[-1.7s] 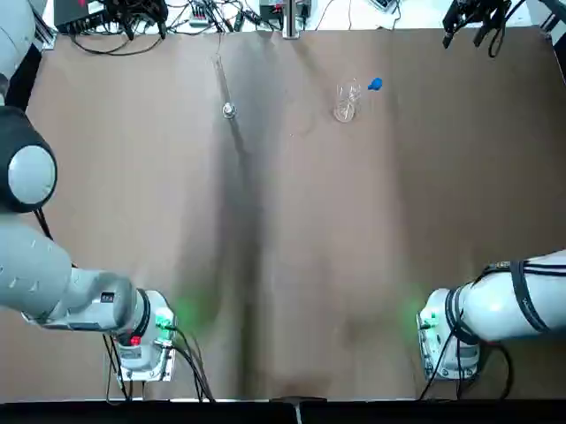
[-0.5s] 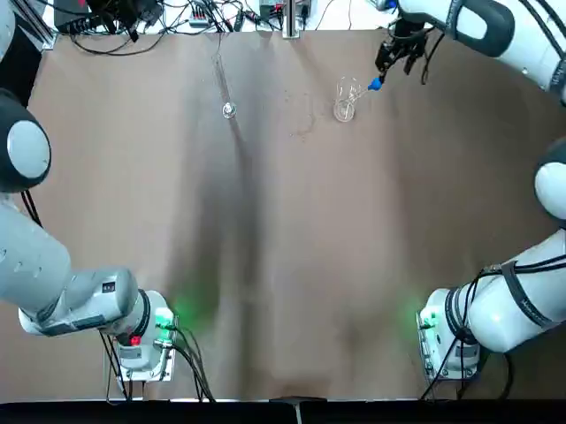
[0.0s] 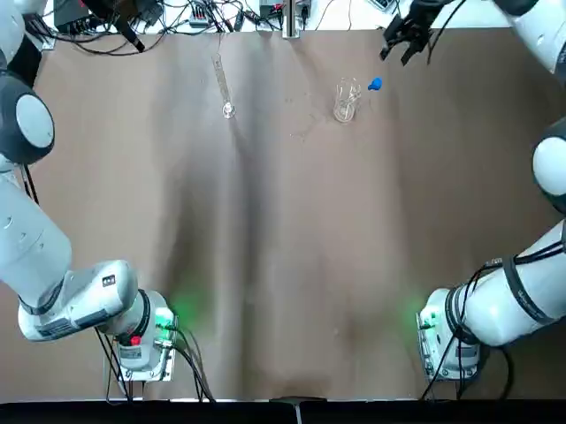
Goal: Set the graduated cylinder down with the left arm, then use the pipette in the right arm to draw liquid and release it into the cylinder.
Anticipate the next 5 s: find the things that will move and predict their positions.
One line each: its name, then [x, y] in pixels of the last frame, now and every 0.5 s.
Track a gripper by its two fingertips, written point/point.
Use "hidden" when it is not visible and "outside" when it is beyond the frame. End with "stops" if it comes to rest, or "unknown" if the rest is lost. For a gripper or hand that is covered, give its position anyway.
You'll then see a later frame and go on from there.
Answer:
glass graduated cylinder: [224, 87] [224, 87] [224, 87] [224, 87] [224, 87] [224, 87] [224, 88] [223, 87] [238, 83] [261, 79] [274, 91]
left gripper: [150, 28]/[142, 50] [173, 49]/[168, 72] [195, 67]/[193, 92] [210, 73]/[209, 99] [221, 78]/[219, 103] [227, 84]/[225, 105] [229, 89]/[228, 101] [229, 88]/[228, 99] [244, 85]/[243, 95] [265, 81]/[264, 92] [279, 83]/[279, 95]
right gripper: [383, 59]/[403, 64] [380, 67]/[398, 72] [377, 75]/[393, 80] [373, 83]/[387, 87] [372, 83]/[382, 87] stops

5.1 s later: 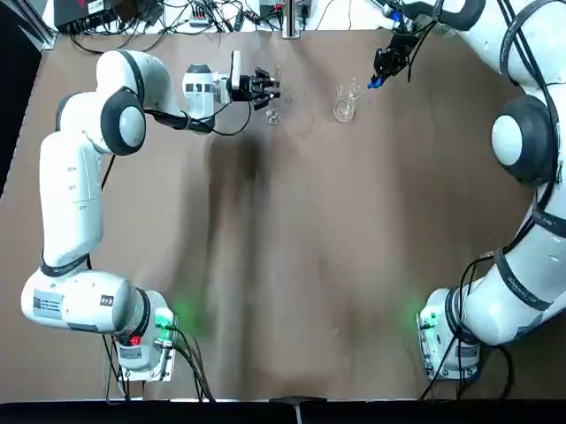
glass pipette with blue bulb: [363, 93] [363, 88] [363, 83] [364, 78] [367, 71] [371, 63] [371, 58] [364, 54] [348, 52] [336, 48] [330, 42]
left gripper: [280, 84]/[280, 95] [277, 81]/[277, 98] [273, 79]/[273, 101] [265, 79]/[265, 105] [240, 76]/[239, 95] [219, 60]/[219, 70] [196, 54]/[186, 58] [171, 54]/[144, 53] [157, 43]/[127, 37] [150, 41]/[117, 34] [146, 44]/[112, 38]
right gripper: [374, 80]/[379, 84] [374, 75]/[380, 79] [375, 70]/[381, 73] [376, 64]/[382, 67] [379, 56]/[385, 59] [384, 48]/[390, 51] [385, 41]/[391, 45] [379, 37]/[385, 40] [365, 34]/[371, 38] [353, 30]/[360, 34] [349, 24]/[355, 29]

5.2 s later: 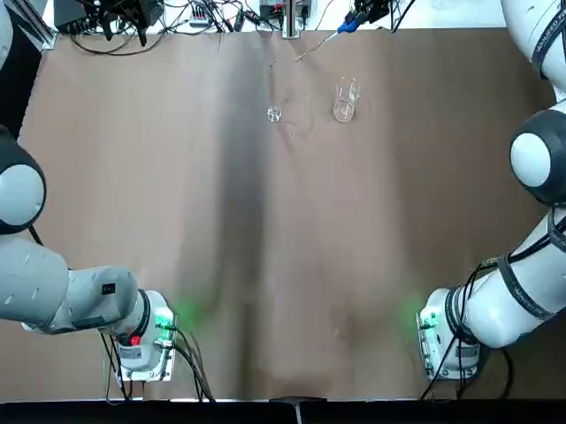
glass pipette with blue bulb: [328, 40] [317, 35] [306, 35] [300, 38] [299, 39] [299, 42] [297, 48] stops
left gripper: [144, 45]/[110, 40] [136, 44]/[101, 40] [127, 42]/[91, 40] [122, 40]/[86, 39] [121, 42]/[85, 41] [121, 46]/[83, 45] stops
right gripper: [348, 22]/[354, 26] [336, 18]/[342, 23] [326, 19]/[332, 23] [319, 22]/[325, 26] [317, 23]/[323, 27] [318, 26]/[323, 31] [315, 33]/[321, 38] stops

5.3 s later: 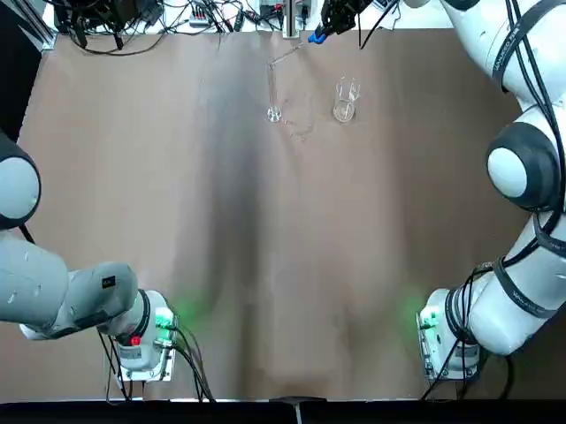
glass pipette with blue bulb: [298, 48] [298, 48] [298, 47] [299, 47] [301, 48] [301, 48] [301, 48] [303, 47] [306, 46] [312, 44] [331, 40]
left gripper: [120, 49]/[84, 47] [122, 50]/[86, 48] [124, 49]/[88, 48] [125, 44]/[89, 42] [128, 30]/[94, 28] [129, 28]/[95, 27] [132, 27]/[99, 25] stops
right gripper: [317, 34]/[322, 37] [317, 34]/[322, 37] [318, 34]/[322, 37] [319, 34]/[323, 37] [321, 36]/[325, 38] [321, 36]/[325, 38] [321, 36]/[325, 38] [324, 36]/[327, 38] [327, 36]/[331, 37] [334, 34]/[337, 36] [352, 30]/[355, 32]

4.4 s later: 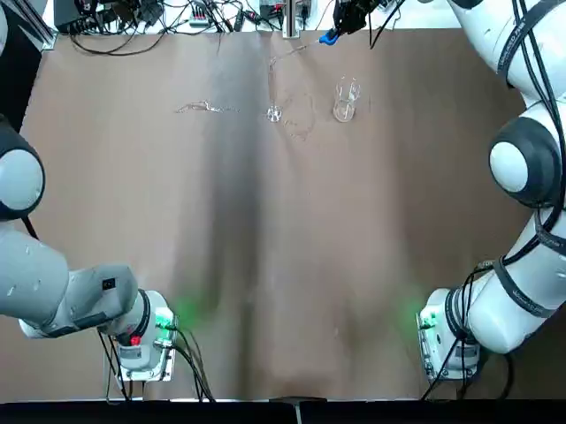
glass pipette with blue bulb: [309, 45] [327, 41] [346, 41] [364, 49] [375, 56] [379, 62] [376, 71] [370, 82] [364, 92] stops
right gripper: [330, 35]/[333, 37] [348, 31]/[352, 33] [366, 30]/[369, 32] [382, 35]/[385, 37] [391, 42]/[395, 43] [391, 49]/[396, 51] [395, 48]/[405, 49] [401, 43]/[417, 42] [407, 37]/[430, 35] [425, 32]/[451, 30] [441, 36]/[469, 34]

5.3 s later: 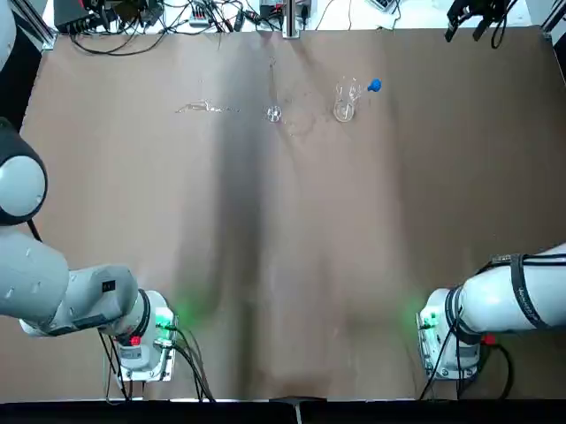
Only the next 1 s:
right gripper: [447, 42]/[476, 40] [451, 45]/[481, 43] [455, 49]/[485, 47]

